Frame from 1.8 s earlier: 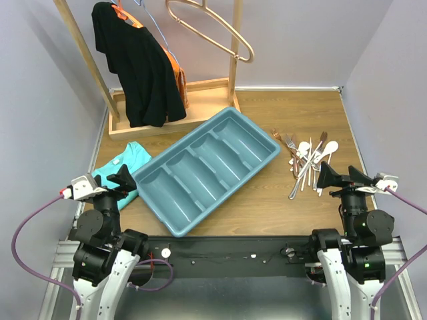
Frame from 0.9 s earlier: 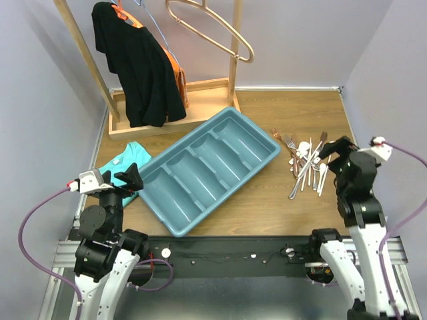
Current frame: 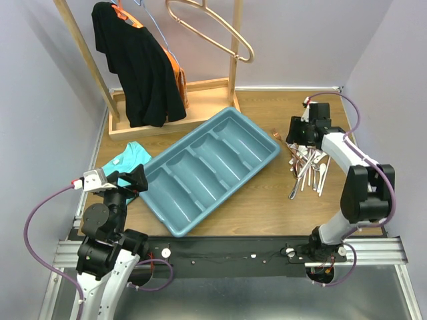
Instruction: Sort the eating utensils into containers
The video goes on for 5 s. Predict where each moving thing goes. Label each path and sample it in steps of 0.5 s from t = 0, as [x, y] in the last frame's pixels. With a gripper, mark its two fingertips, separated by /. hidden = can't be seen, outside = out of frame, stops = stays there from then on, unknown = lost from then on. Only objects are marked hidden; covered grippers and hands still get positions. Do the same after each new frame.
ornate silver fork: [302, 153] [302, 153] [301, 156] [301, 150] [296, 138] [262, 136] [246, 143] [243, 147] stops
bright copper fork: [289, 148] [289, 148] [288, 148] [282, 147] [280, 144] hidden hidden [280, 143] stops
robot's right gripper: [287, 140]/[299, 141] [280, 137]/[292, 134] [279, 141]/[286, 139] [284, 133]/[287, 132] [283, 112]/[286, 111] [243, 105]/[245, 104] [232, 121]/[234, 121] [244, 117]/[255, 117] [278, 117]/[290, 123] [283, 134]/[290, 138] [284, 142]/[284, 142]

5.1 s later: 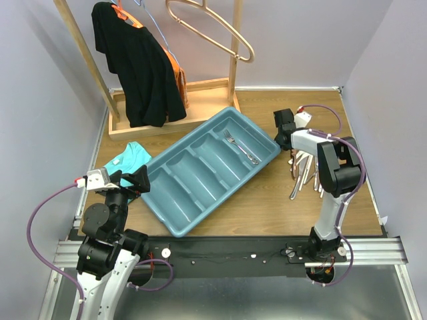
bright copper fork: [280, 143] [286, 142] [271, 124] [245, 135] [244, 147] stops
dark copper fork: [318, 151] [318, 151] [318, 151] [318, 151] [318, 151] [318, 151] [318, 151] [318, 151] [318, 150] [320, 141] [300, 122]
robot's right gripper: [284, 142]/[284, 142] [292, 127]/[292, 127] [264, 109]/[264, 109] [236, 129]/[236, 129] [234, 138]/[241, 131] [278, 118]/[291, 116] [317, 133]/[326, 138] [319, 143]/[324, 146] [321, 142]/[321, 142] [324, 133]/[324, 133] [310, 114]/[310, 114]

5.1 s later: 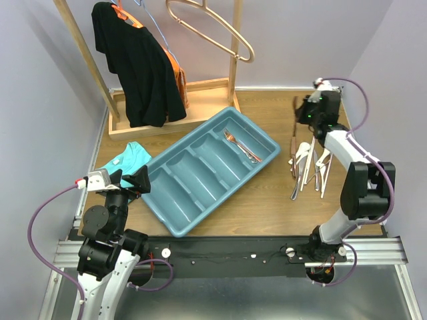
dark copper fork: [295, 118] [255, 134] [242, 147] stops
plain silver fork: [318, 170] [318, 170] [318, 170] [318, 170] [318, 170] [318, 170] [320, 169] [324, 156] [296, 130] [250, 136] [246, 146]
robot's right gripper: [297, 112]/[297, 112] [241, 123]/[241, 123] [240, 135]/[250, 131] [288, 129]/[303, 133] [321, 150]/[333, 158] [327, 162]/[331, 166] [327, 164]/[328, 164] [331, 152]/[331, 152] [294, 129]/[294, 129] [243, 123]/[243, 123] [238, 133]/[244, 130]

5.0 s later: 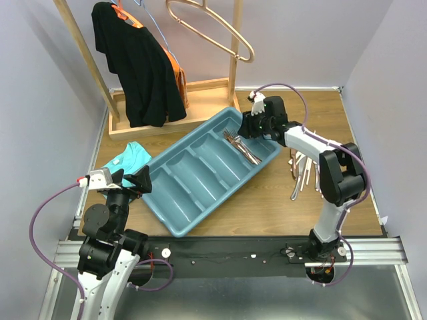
copper knife: [294, 157] [294, 157] [294, 157] [294, 157] [292, 158] [293, 158] [295, 149] [297, 140] [266, 137] [225, 149] [216, 160]
robot's right gripper: [238, 133]/[244, 130] [267, 127]/[282, 127] [287, 142]/[302, 145] [287, 151]/[296, 153] [287, 153]/[293, 154] [285, 153]/[293, 153] [289, 152]/[291, 153] [295, 140]/[298, 141] [267, 126]/[269, 126] [215, 143]/[218, 142] [208, 157]/[212, 155]

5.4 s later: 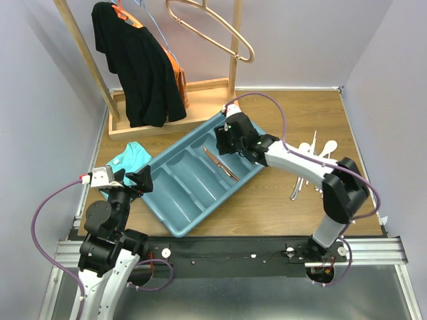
silver knife: [299, 177] [299, 177] [299, 177] [299, 177] [299, 177] [296, 179] [291, 188] [288, 193] stops
robot's right gripper: [217, 146]/[229, 142] [266, 147]/[282, 149] [295, 167]/[305, 172] [298, 175]/[303, 177] [297, 176]/[301, 178] [297, 177]/[299, 178] [291, 192]/[291, 192] [292, 193]/[294, 195] [286, 191]/[295, 196] [287, 194]/[293, 197] [289, 195]/[289, 195]

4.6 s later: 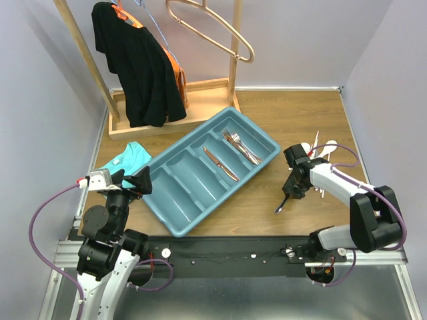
silver knife: [289, 193] [290, 193] [294, 182] [258, 152] [225, 148] [219, 164] stops
robot's right gripper: [287, 194]/[292, 197] [290, 195]/[290, 195] [295, 182]/[295, 182] [269, 144]/[269, 144] [226, 152]/[226, 152] [217, 161]/[228, 156] [267, 138]/[284, 139] [315, 153]/[327, 159] [316, 168]/[322, 172] [315, 172]/[320, 176] [316, 173]/[317, 174]

